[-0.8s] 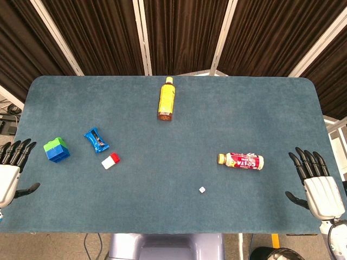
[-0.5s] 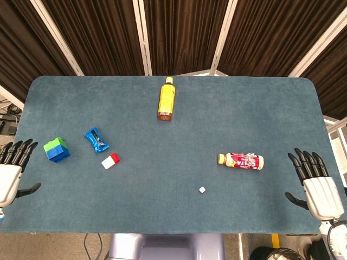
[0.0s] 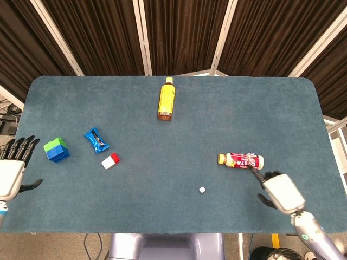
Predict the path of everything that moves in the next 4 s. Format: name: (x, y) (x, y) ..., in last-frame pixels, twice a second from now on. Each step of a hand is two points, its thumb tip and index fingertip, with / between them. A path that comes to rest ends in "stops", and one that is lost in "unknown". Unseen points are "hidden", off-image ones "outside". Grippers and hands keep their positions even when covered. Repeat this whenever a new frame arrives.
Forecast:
right robot hand: (258, 194)/(250, 167) (237, 203)/(221, 182) (227, 205)/(207, 188) (224, 204)/(205, 188) (220, 204)/(201, 189) (221, 203)/(202, 188) (229, 205)/(211, 187) (239, 202)/(221, 184) (265, 194)/(258, 158)

